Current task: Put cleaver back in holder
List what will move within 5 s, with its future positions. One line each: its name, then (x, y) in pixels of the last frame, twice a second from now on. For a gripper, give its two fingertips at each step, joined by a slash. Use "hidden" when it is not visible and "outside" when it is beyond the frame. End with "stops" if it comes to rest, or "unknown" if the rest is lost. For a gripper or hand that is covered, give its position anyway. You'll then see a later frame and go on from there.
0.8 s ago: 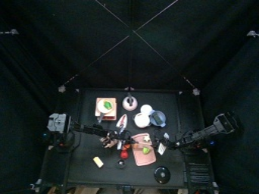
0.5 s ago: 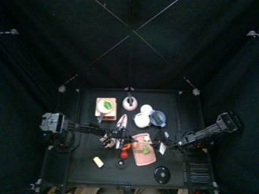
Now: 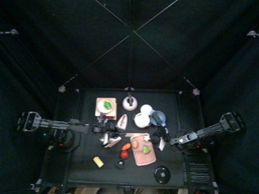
cleaver with black handle: (131, 134) (114, 131) (100, 133) (97, 137) (95, 141) (95, 141) (96, 140) (97, 139) (99, 138) (101, 138) (102, 138)
robot's left gripper: (121, 133)/(120, 137) (103, 131)/(103, 135) (92, 131)/(94, 135) (88, 134)/(89, 138) (88, 138)/(89, 142) (88, 138)/(89, 142) (89, 137)/(90, 141) (89, 137)/(91, 141) (92, 136)/(93, 140) (94, 135)/(96, 138) (95, 134)/(97, 138)
robot's right gripper: (149, 141)/(151, 135) (141, 137)/(144, 130) (134, 137)/(138, 131) (127, 138)/(129, 132) (121, 135)/(122, 133) (119, 135)/(120, 133) (119, 135)/(120, 133) (118, 135)/(119, 134) (117, 135)/(118, 133) stops

